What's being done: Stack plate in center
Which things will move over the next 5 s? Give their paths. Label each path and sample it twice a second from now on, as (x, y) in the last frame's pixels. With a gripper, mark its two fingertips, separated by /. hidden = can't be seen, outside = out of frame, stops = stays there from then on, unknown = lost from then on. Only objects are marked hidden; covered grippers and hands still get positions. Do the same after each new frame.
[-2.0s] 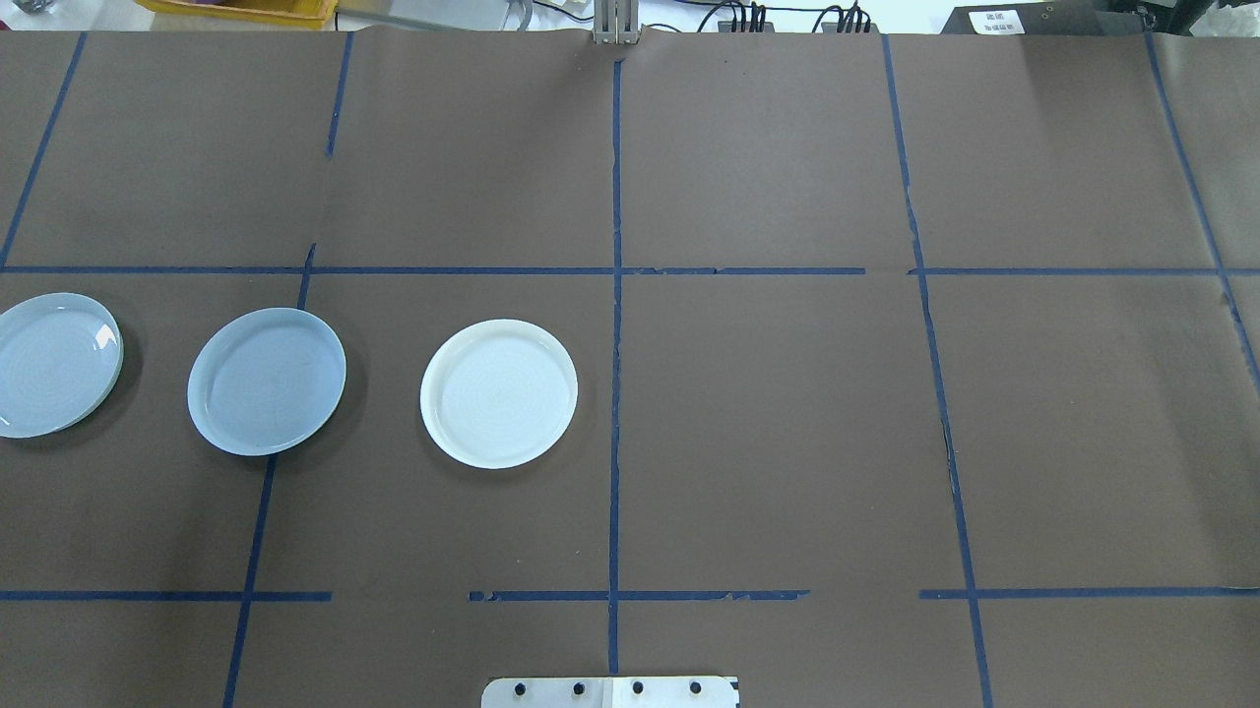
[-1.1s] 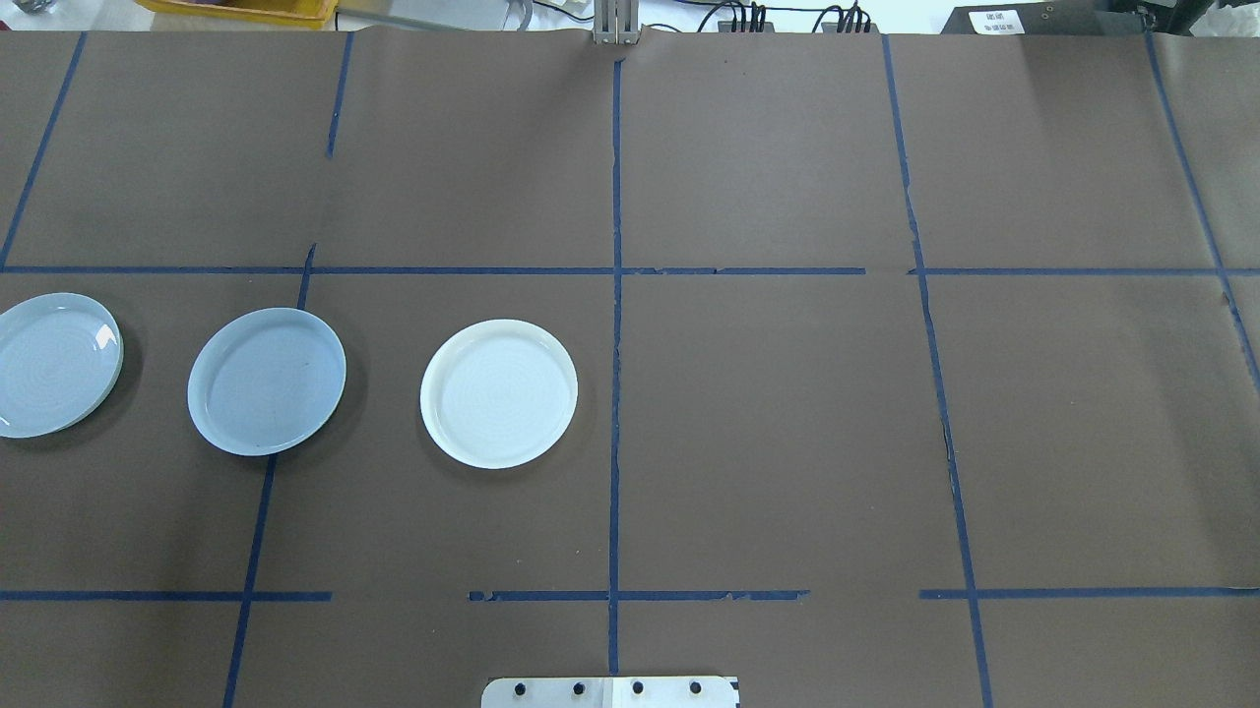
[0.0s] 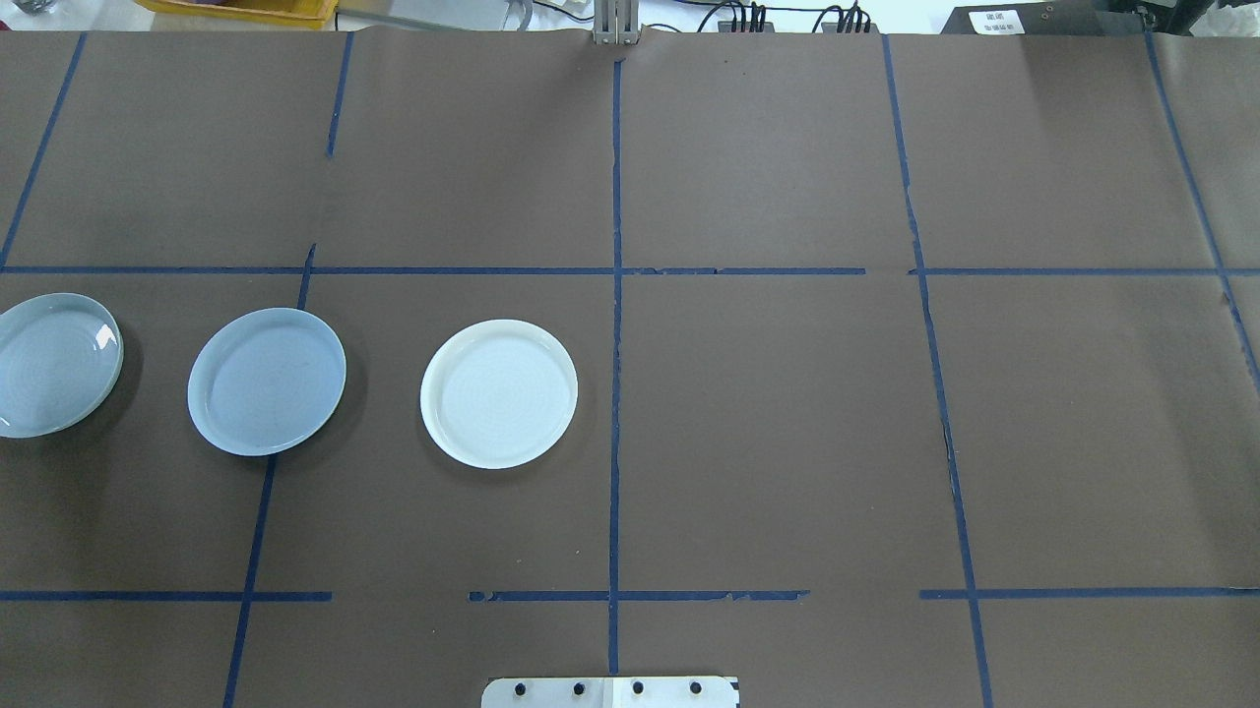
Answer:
glossy pale blue plate: (47, 366) (47, 366) (48, 366) (60, 373) (71, 348) (102, 306) (185, 322) (247, 346) (259, 362) (263, 378) (264, 382)
black robot gripper: outside outside outside outside outside outside (115, 338)/(111, 346) (178, 361)/(174, 369) (198, 366)/(182, 379) (221, 356)/(175, 383) (293, 330)/(238, 367)

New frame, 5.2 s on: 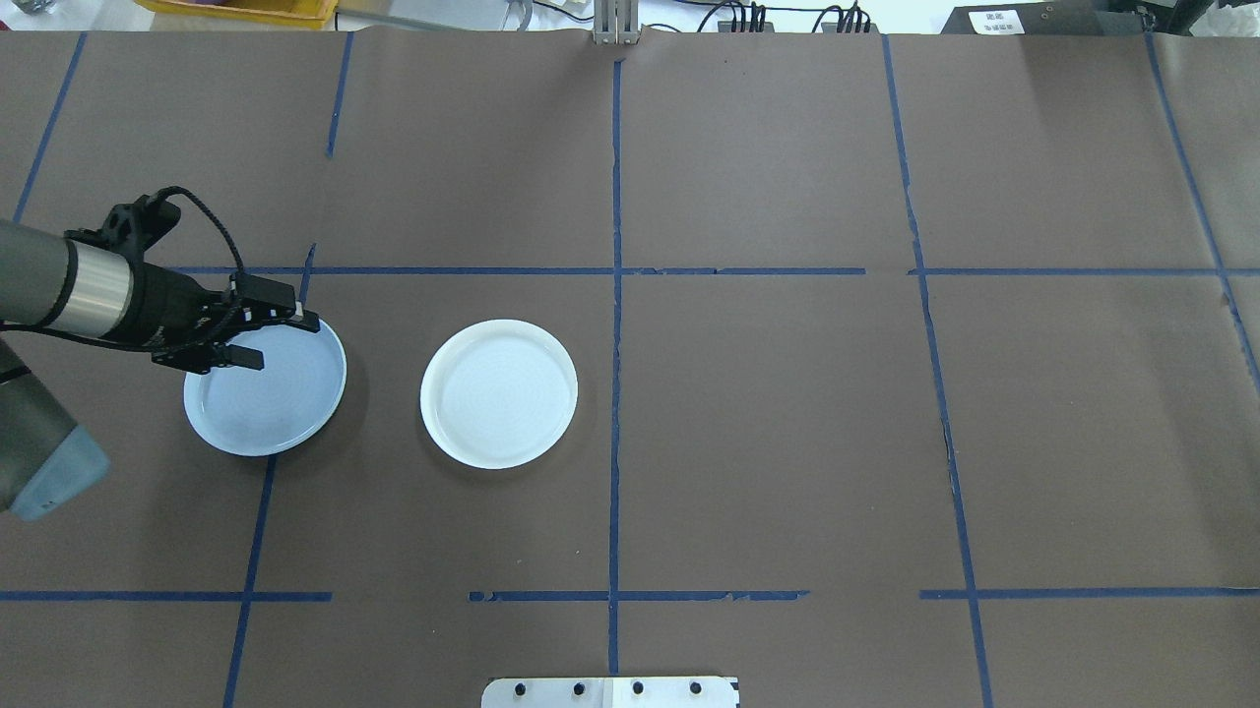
white plate: (498, 393) (498, 393) (498, 393) (499, 394) (498, 391) (416, 382) (275, 389) (238, 387) (232, 361) (234, 347) (236, 344)
black robot gripper: (319, 321)/(264, 360) (442, 349)/(384, 390) (455, 384)/(408, 415) (446, 406)/(425, 420) (435, 415)/(431, 421) (349, 401)/(345, 407) (204, 396)/(200, 402) (167, 394)/(163, 400) (161, 372)/(157, 378) (163, 360)/(159, 366) (165, 358)/(161, 364)

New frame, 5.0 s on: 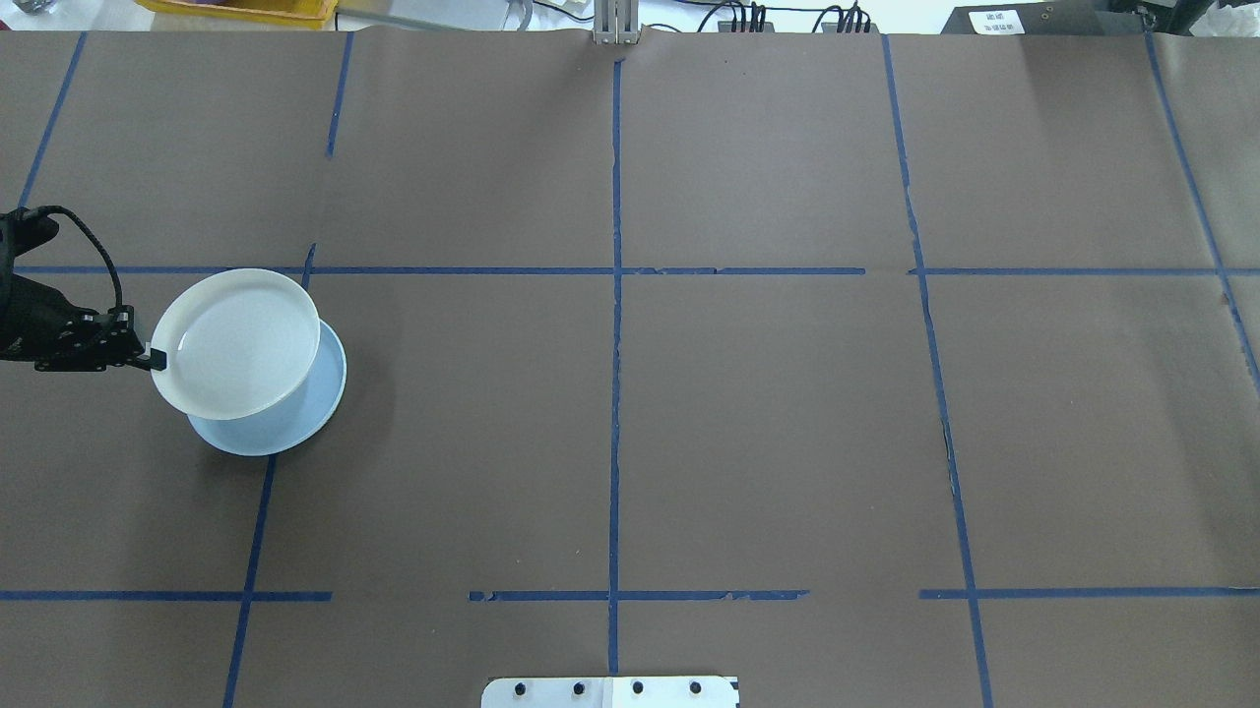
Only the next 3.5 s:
white plate: (236, 344) (266, 380) stops
black robot gripper: (165, 358)/(161, 364) (169, 350)/(133, 367) (140, 342)/(79, 366) outside outside outside outside outside

